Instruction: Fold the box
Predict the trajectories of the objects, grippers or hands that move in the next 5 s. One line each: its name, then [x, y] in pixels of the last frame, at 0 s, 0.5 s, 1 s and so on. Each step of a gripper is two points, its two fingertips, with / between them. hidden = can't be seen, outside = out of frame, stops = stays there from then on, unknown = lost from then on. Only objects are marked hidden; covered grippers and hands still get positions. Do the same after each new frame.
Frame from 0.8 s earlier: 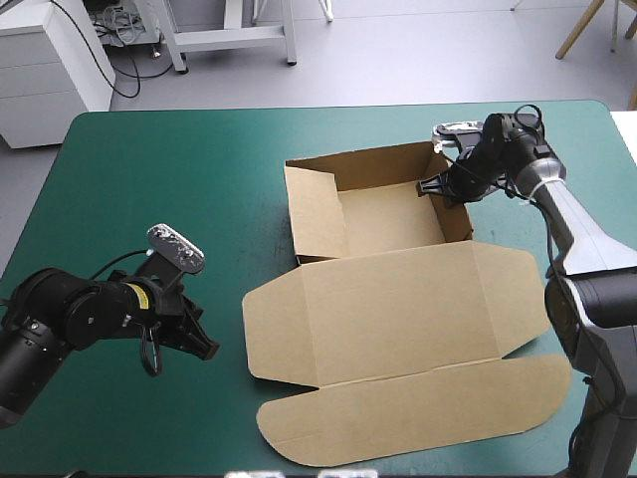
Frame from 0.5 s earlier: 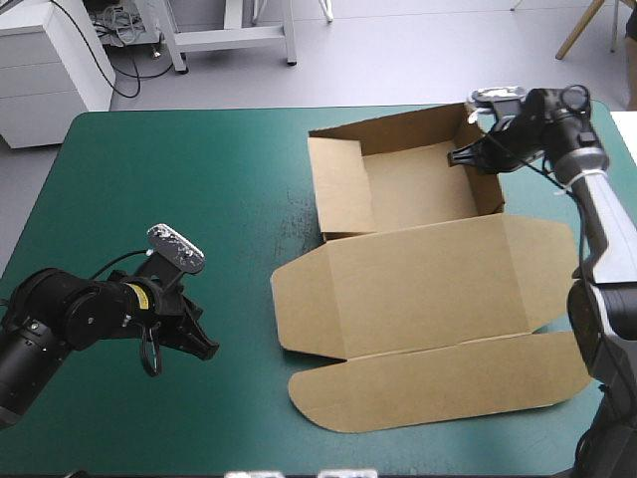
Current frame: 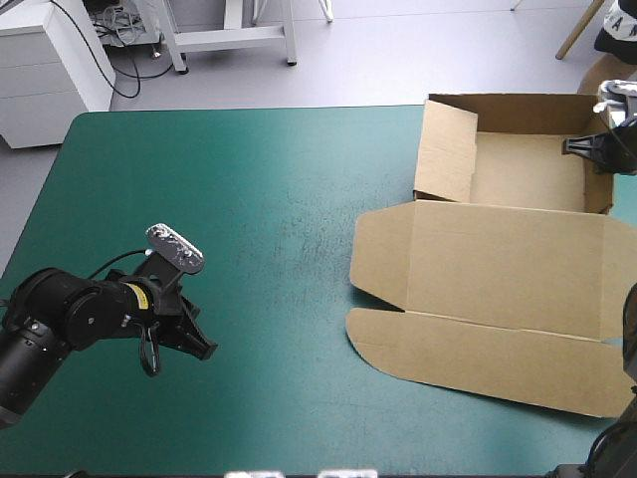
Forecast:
brown cardboard box: [509, 256] [534, 272] [537, 276] stops
left gripper: [196, 318]/[192, 314] [196, 317]/[192, 313] [196, 317]/[192, 313] [180, 340]/[175, 336] [163, 364]/[158, 360] [153, 389]/[148, 385] [155, 401]/[150, 397] stops
right gripper: [597, 171]/[604, 171] [627, 193]/[633, 194] outside outside outside [509, 336]/[513, 331] [511, 373]/[515, 368] [513, 361]/[517, 356] [519, 333]/[523, 329] [520, 329]/[525, 325] [521, 327]/[526, 323]

